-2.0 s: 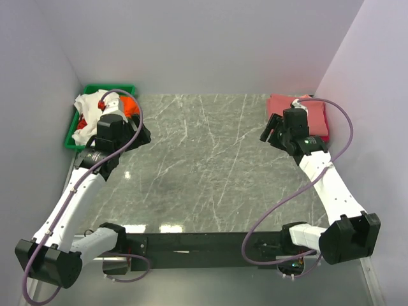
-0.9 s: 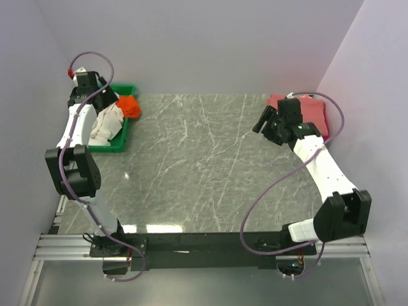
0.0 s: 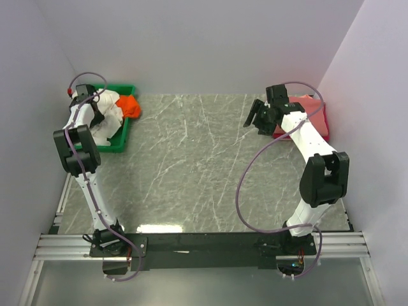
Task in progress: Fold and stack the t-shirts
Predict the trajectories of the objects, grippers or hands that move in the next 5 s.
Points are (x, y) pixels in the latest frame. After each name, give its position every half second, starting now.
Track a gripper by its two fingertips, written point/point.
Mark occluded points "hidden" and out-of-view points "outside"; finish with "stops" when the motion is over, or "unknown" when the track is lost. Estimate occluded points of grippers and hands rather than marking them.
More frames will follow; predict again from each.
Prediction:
white t-shirt with red print: (99, 117) (99, 116) (112, 107) (145, 90) (182, 95) (192, 149) (194, 162) (194, 162) (194, 162) (193, 158) (192, 155)
robot's left gripper: (93, 127)/(98, 123) (91, 117)/(91, 117) (82, 75)/(82, 75) (131, 32)/(131, 32) (158, 40)/(158, 40) (155, 142)/(169, 134) (173, 169)/(188, 166) (172, 172)/(185, 170) (178, 170)/(178, 169) (170, 149)/(170, 149) (142, 142)/(148, 137)
robot's right gripper: (245, 126)/(258, 132) (242, 120)/(255, 127) (243, 119)/(255, 126) (250, 129)/(262, 136) (258, 140)/(271, 147) (258, 157)/(270, 165) (242, 170)/(254, 176) (229, 166)/(241, 170) (227, 166)/(231, 167) (247, 160)/(247, 160) (258, 160)/(258, 160)

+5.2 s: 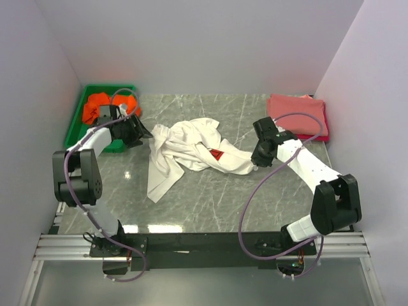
white t-shirt with red print: (192, 153) (192, 153) (192, 153) (187, 154) (181, 154) (183, 154) (184, 155) (184, 151) (198, 142) (211, 141) (212, 146)
robot's left gripper: (143, 142)/(152, 136) (151, 147)/(161, 143) (157, 149)/(165, 147) (147, 146)/(147, 146) (131, 139)/(131, 139) (136, 128)/(136, 128) (148, 130)/(148, 130) (149, 123)/(149, 123) (141, 100)/(141, 100) (150, 95)/(150, 95) (156, 118)/(166, 113)
robot's right gripper: (255, 163)/(257, 164) (251, 166)/(254, 167) (252, 169)/(255, 170) (254, 169)/(254, 169) (261, 168)/(261, 168) (261, 173)/(263, 173) (252, 178)/(260, 181) (255, 181)/(255, 181) (289, 150)/(289, 150) (296, 151)/(296, 151) (278, 146)/(287, 152)

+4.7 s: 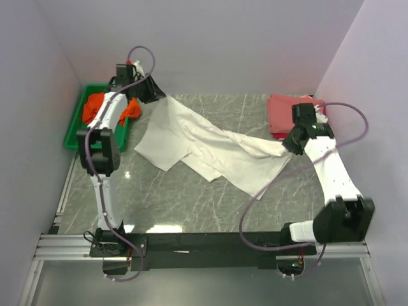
robot's left gripper: (160, 98)/(165, 96) (149, 128)/(159, 123) (146, 142)/(157, 137) (145, 143)/(156, 138) (144, 143)/(155, 138) (142, 146)/(153, 141) (144, 152)/(155, 148) (144, 158)/(154, 154) (147, 154)/(157, 150) (156, 145)/(165, 140) (144, 150)/(154, 145)
robot's right gripper: (288, 147)/(291, 149) (269, 165)/(277, 170) (257, 197)/(265, 202) (258, 194)/(265, 199) (258, 197)/(262, 200) (266, 193)/(266, 193) (278, 186)/(278, 186) stops

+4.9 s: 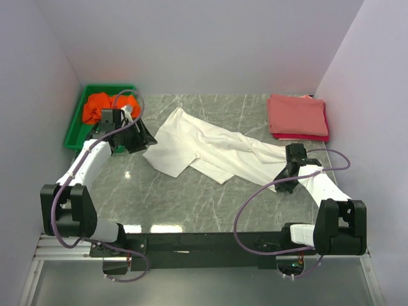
white t-shirt with red print: (215, 148) (215, 148) (213, 150) (211, 153) (210, 154) (210, 154) (210, 154) (210, 154) (211, 154) (214, 140) (205, 119)
robot's left gripper: (147, 147)/(156, 142) (140, 157)/(149, 153) (144, 157)/(151, 154) (145, 156)/(145, 156) (129, 163)/(132, 161) (133, 173)/(140, 169) (135, 172)/(142, 169) (136, 173)/(142, 171) (142, 173)/(142, 173) (142, 107)/(142, 107) (110, 39)/(110, 39)
robot's right gripper: (277, 189)/(277, 189) (277, 189)/(277, 189) (277, 190)/(277, 190) (278, 190)/(278, 190) (279, 192)/(279, 192) (279, 192)/(279, 192) (279, 191)/(279, 191) (279, 193)/(279, 193) (280, 192)/(280, 192) (291, 157)/(291, 157) (311, 104)/(311, 104)

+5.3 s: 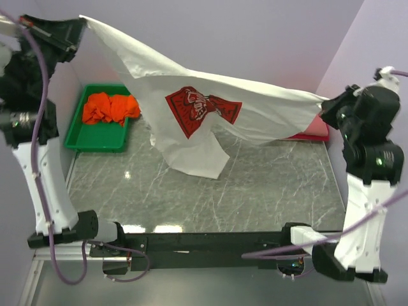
white t-shirt with red print: (198, 106) (204, 124) (218, 131) (215, 108) (206, 120) (209, 162) (219, 169) (222, 170) (221, 169) (218, 165) (216, 163)
robot's left gripper: (83, 18)/(83, 18) (69, 8)/(69, 8) (142, 45)/(142, 45) (107, 29)/(107, 29) (35, 44)/(35, 44) (106, 21)/(106, 21) (166, 116)/(179, 109) (170, 116)/(184, 107) (172, 144)/(185, 134) (165, 135)/(178, 125) (162, 127)/(176, 119)
robot's right gripper: (327, 102)/(327, 102) (346, 96)/(346, 96) (310, 98)/(310, 98) (321, 88)/(321, 88) (361, 106)/(361, 106) (341, 109)/(341, 109) (291, 132)/(300, 137) (284, 132)/(294, 139) (269, 149)/(277, 155) (263, 152)/(272, 158) (256, 147)/(265, 152)

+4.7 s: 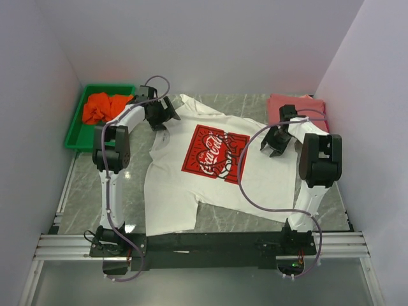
white t-shirt with red print: (217, 164) (216, 162) (215, 162) (215, 159) (214, 154) (215, 151) stops
robot's left gripper: (166, 128)/(179, 119) (160, 128)/(175, 119) (161, 150)/(175, 140) (157, 151)/(173, 141) (161, 132)/(175, 124) (164, 126)/(178, 119) (164, 122)/(179, 115) (132, 146)/(150, 136) (128, 183)/(141, 174) (132, 192)/(141, 185) (134, 189)/(140, 185)
robot's right gripper: (261, 150)/(269, 156) (253, 146)/(261, 151) (248, 153)/(257, 158) (249, 153)/(257, 158) (249, 152)/(257, 156) (250, 149)/(259, 154) (251, 144)/(259, 148) (250, 136)/(258, 140) (249, 136)/(258, 141) (249, 138)/(257, 142) (249, 144)/(258, 148)

